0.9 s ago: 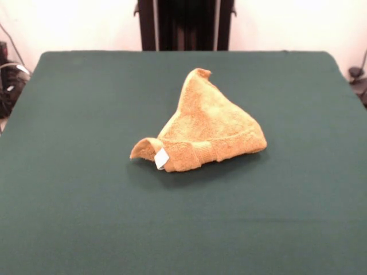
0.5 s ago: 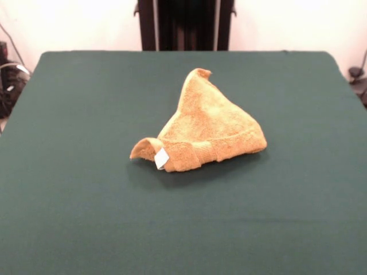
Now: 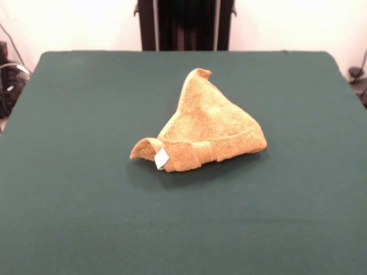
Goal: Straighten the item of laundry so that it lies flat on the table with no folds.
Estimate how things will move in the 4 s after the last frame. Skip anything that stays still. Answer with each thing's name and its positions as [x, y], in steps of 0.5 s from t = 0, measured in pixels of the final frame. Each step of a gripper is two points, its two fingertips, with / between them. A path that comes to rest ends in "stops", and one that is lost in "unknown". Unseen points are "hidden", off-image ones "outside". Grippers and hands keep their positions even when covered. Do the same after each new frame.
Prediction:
gripper: outside outside outside outside outside [12, 10]/outside [38, 15]/[17, 15] [72, 23]/[51, 24] [91, 27]/[70, 29]

